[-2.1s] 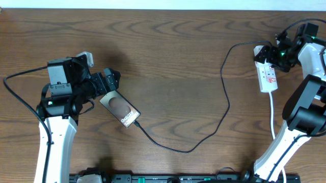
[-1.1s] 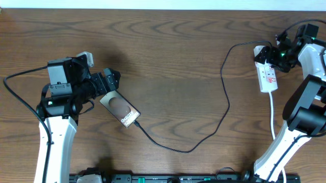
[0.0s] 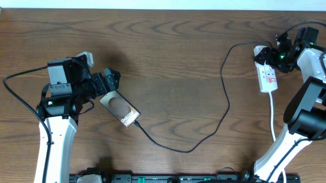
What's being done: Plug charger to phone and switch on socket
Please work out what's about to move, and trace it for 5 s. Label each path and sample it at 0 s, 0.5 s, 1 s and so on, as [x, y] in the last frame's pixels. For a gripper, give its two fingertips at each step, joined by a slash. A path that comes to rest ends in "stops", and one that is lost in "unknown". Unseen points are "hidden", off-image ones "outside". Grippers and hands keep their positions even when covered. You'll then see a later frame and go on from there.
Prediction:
robot's left gripper: [97, 80]/[120, 74] [97, 80]/[120, 74] [97, 80]/[120, 74] [97, 80]/[120, 74] [97, 80]/[120, 74] [97, 80]/[120, 74] [97, 80]/[120, 74] [97, 80]/[120, 74] [89, 83]/[113, 76] [71, 89]/[101, 83] [77, 100]/[107, 98]
robot's right gripper: [256, 60]/[271, 65] [256, 61]/[271, 68] [257, 61]/[273, 67] [256, 60]/[272, 66] [255, 59]/[270, 66] [254, 61]/[269, 67] [256, 62]/[275, 72] [276, 45]/[298, 58] stops

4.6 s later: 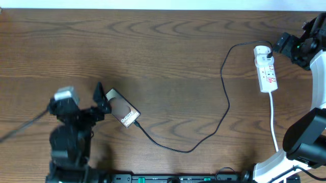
robot's left gripper: [69, 89]/[100, 83] [81, 100]/[111, 100] [83, 106]/[110, 104] stops
robot's right gripper: [276, 45]/[298, 58] [276, 45]/[298, 58] [276, 45]/[298, 58] [276, 45]/[298, 58] [276, 45]/[298, 58] [275, 29]/[299, 41] [234, 44]/[266, 37] [230, 87]/[260, 81] [228, 109]/[255, 104] [239, 104]/[268, 103] [240, 104]/[269, 103]

